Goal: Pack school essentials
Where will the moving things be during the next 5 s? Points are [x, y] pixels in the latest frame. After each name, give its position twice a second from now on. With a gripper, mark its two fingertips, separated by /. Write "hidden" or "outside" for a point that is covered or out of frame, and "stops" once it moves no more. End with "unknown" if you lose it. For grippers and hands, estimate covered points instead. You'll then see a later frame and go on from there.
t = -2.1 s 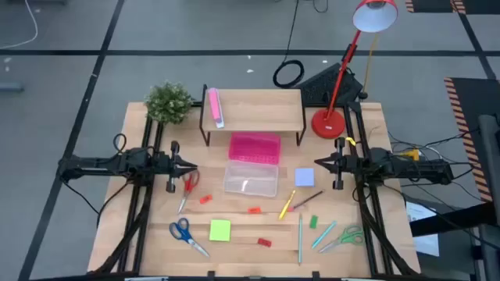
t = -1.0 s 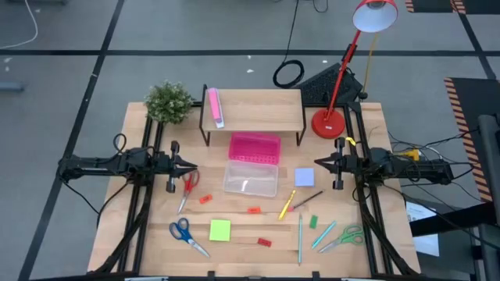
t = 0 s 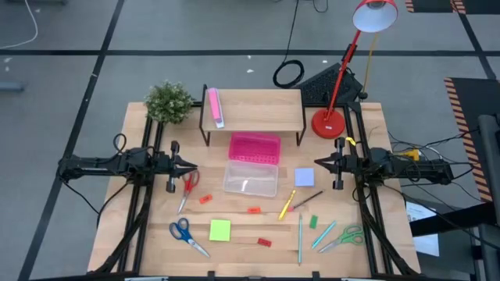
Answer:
robot's left gripper: [197, 167]/[197, 169] [197, 167]/[197, 169] [197, 167]/[197, 169] [197, 167]/[197, 169] [197, 167]/[197, 169] [197, 167]/[197, 169] [194, 162]/[194, 164] [186, 148]/[185, 150] [200, 150]/[199, 152] [223, 164]/[223, 166] [235, 169]/[235, 171]
robot's right gripper: [314, 163]/[314, 163] [314, 163]/[314, 163] [317, 157]/[317, 157] [323, 144]/[323, 144] [317, 139]/[317, 139] [312, 138]/[312, 138] [312, 140]/[312, 140] [308, 144]/[308, 144] [305, 153]/[305, 153] [310, 184]/[310, 183] [310, 199]/[309, 194]

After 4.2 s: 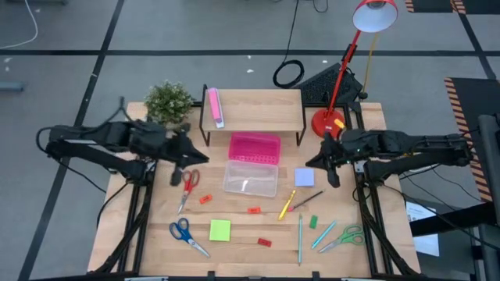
dark pencil with pink eraser: [305, 201] [305, 201] [305, 201] [305, 201] [304, 203] [299, 201] [277, 186] [261, 179] [247, 174] [248, 177] [249, 182]
yellow pen: [287, 205] [287, 205] [287, 205] [287, 205] [283, 200] [280, 196] stops
robot's left gripper: [210, 159]/[210, 161] [232, 167]/[232, 169] stops
robot's right gripper: [306, 165]/[306, 165] [311, 193]/[311, 190] [308, 201]/[307, 195] [309, 201]/[308, 196] [309, 200]/[309, 199] [304, 204]/[303, 203] [280, 184]/[280, 183] [263, 175]/[263, 175] [254, 176]/[254, 175] [255, 177]/[256, 176] [256, 180]/[257, 175]

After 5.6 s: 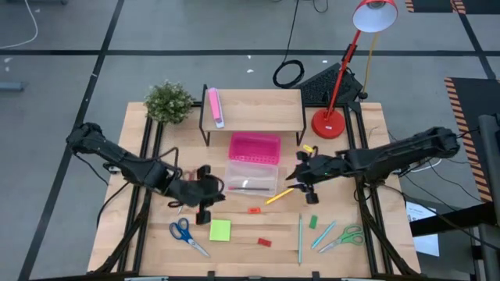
yellow pen: [280, 196] [280, 196] [280, 196] [280, 196] [280, 196] [282, 197] [274, 197] [262, 180] [252, 172] [248, 171] [248, 178]
robot's right gripper: [288, 187]/[287, 180] [295, 186]/[294, 180] [293, 191]/[291, 185] [289, 194]/[287, 188] [289, 193]/[288, 191] [290, 196]/[290, 195] [283, 200]/[282, 199] [272, 184]/[272, 182] [266, 168]/[266, 167] [256, 174]/[256, 173] [256, 180]/[256, 179]

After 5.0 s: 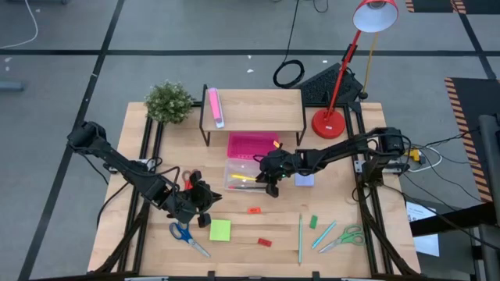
robot's left gripper: [222, 196]/[222, 198] [222, 196]/[222, 198] [218, 198]/[219, 201] [210, 196]/[213, 204] [202, 201]/[206, 207] [206, 209]/[210, 214] [212, 216]/[215, 223] [223, 205]/[224, 213] [225, 203]/[226, 211] stops
robot's right gripper: [256, 180]/[256, 179] [257, 183]/[257, 179] [272, 188]/[271, 183] [288, 182]/[286, 177] [289, 181]/[288, 176] [289, 181]/[288, 176] [292, 186]/[291, 181] [300, 206]/[300, 201] [323, 236]/[322, 231] [326, 237]/[324, 230] [329, 235]/[327, 231]

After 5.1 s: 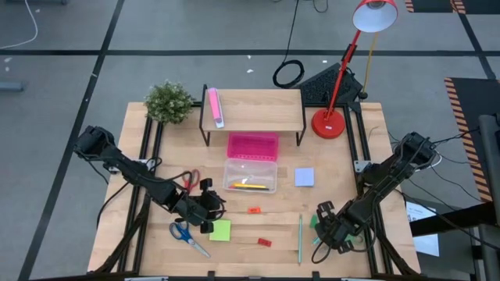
turquoise pen: [326, 232] [315, 223] [305, 215] [286, 195] [265, 174] [260, 175] [255, 177] stops
robot's right gripper: [328, 235]/[327, 231] [325, 238]/[325, 237] [309, 228]/[309, 227] [287, 198]/[287, 198] [263, 170]/[263, 170] [255, 171]/[255, 170] [255, 177]/[255, 176] [255, 180]/[255, 179] [255, 184]/[255, 179] [268, 187]/[268, 181] [295, 197]/[294, 191]

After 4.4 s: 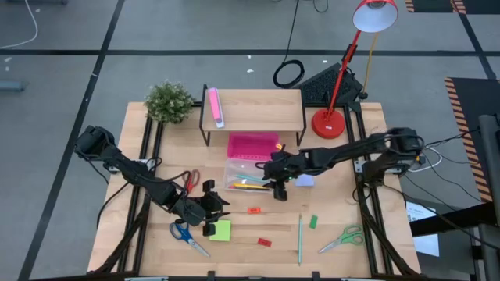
long teal pencil: [300, 240] [300, 240] [300, 240] [300, 240] [300, 240] [300, 240] [300, 240] [300, 240] [300, 240] [296, 238] [290, 237]
robot's right gripper: [263, 186]/[263, 180] [289, 195]/[289, 189] [305, 205]/[304, 200] [305, 217]/[304, 212] [307, 229]/[306, 224] [304, 229]/[300, 224] [303, 229]/[297, 225] [302, 233]/[295, 230] [302, 230]/[296, 228] [300, 229]/[298, 229] [294, 230]/[294, 230]

